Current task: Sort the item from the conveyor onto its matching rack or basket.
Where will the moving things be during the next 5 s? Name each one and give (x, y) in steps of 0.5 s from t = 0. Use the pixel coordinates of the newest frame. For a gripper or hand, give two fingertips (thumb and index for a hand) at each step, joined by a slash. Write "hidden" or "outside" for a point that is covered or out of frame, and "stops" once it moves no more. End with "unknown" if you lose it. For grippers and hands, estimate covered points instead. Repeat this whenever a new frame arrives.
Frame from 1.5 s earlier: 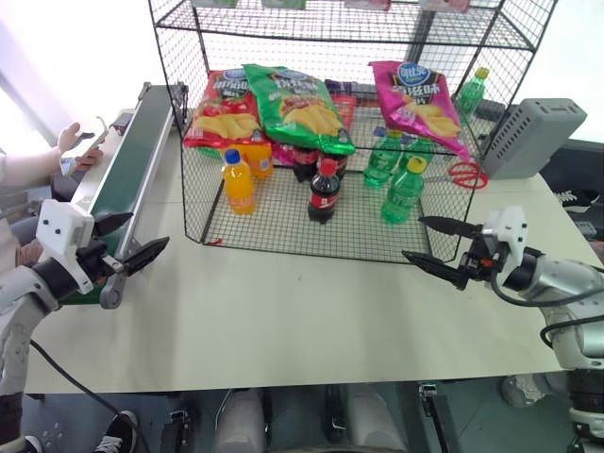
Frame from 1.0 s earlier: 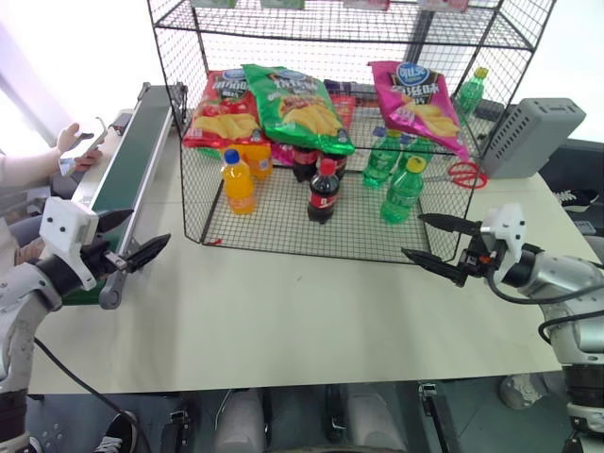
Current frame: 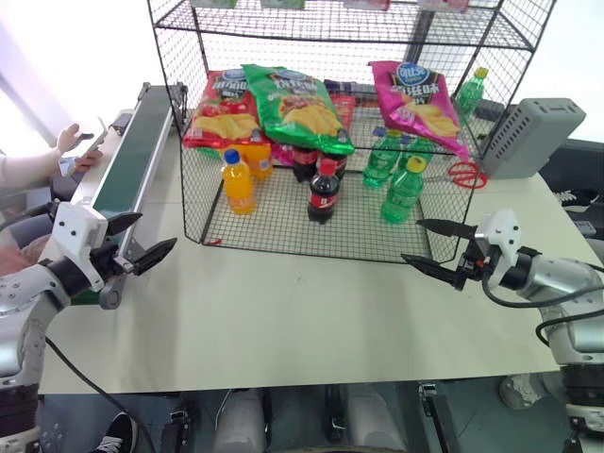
pink chip bag: (418, 106) (418, 106) (418, 106) (423, 104) (192, 90) (75, 102) (126, 46) (153, 103) (142, 125) (130, 150) (117, 183)
left gripper: (142, 214)/(177, 238) (145, 213)/(179, 237) (147, 213)/(181, 237) (147, 217)/(181, 243) (150, 216)/(183, 241) (152, 215)/(185, 240) (152, 222)/(183, 245) (149, 225)/(180, 248) (122, 234)/(157, 261) (67, 256)/(110, 292) (31, 284)/(70, 323)
right gripper: (416, 222)/(400, 255) (417, 219)/(401, 252) (419, 215)/(401, 249) (414, 210)/(396, 243) (412, 210)/(394, 244) (410, 211)/(394, 246) (405, 213)/(390, 248) (401, 214)/(386, 250) (374, 219)/(362, 258) (317, 232)/(311, 277) (300, 239)/(296, 284)
hand on the right: outside outside (393, 87)/(411, 69) (396, 87)/(413, 80) (170, 25)/(181, 11) (55, 68)/(64, 59) (119, 50)/(125, 37) (165, 101)/(173, 88) (162, 106)/(175, 93) outside outside

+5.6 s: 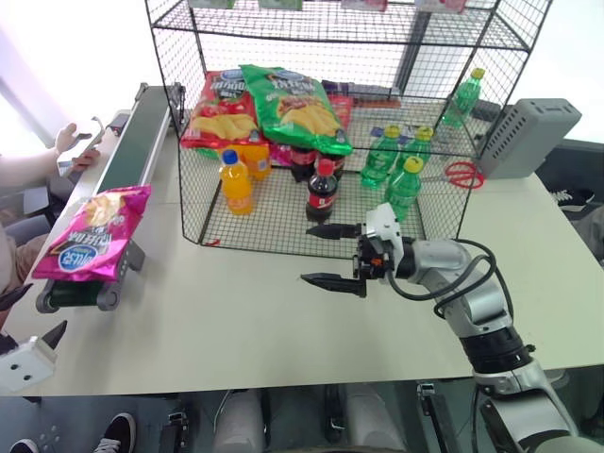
pink chip bag: (94, 235) (75, 285) (66, 244) (127, 232) (219, 250) (263, 252) (303, 245) (373, 192) (451, 99) (413, 113) (409, 105)
left gripper: (33, 283)/(67, 320) (48, 278)/(68, 293) (46, 257)/(59, 266) (111, 241)/(121, 250) (203, 252)/(211, 260) (241, 250)/(248, 256) (242, 241)/(248, 250) (228, 219)/(233, 237) (251, 206)/(265, 230) (256, 211)/(273, 239) (256, 214)/(273, 241)
right gripper: (305, 231)/(300, 276) (307, 240)/(303, 286) (308, 235)/(304, 281) (319, 230)/(319, 273) (331, 236)/(336, 275) (328, 260)/(333, 288) (342, 266)/(340, 277) (395, 225)/(394, 233) (454, 141)/(455, 148) (432, 129)/(428, 138) (431, 120)/(422, 130)

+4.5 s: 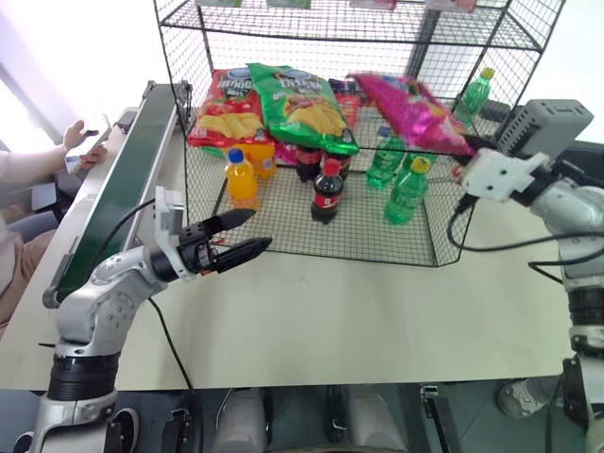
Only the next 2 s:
pink chip bag: (413, 113) (409, 105) (405, 100) (400, 106) (400, 106)
left gripper: (256, 211)/(273, 239) (256, 214)/(273, 241) (256, 216)/(274, 243) (251, 216)/(271, 243) (234, 212)/(257, 239)
right gripper: (432, 129)/(428, 138) (431, 120)/(422, 130) (431, 109)/(414, 129) (438, 96)/(401, 148) (439, 92)/(399, 149)

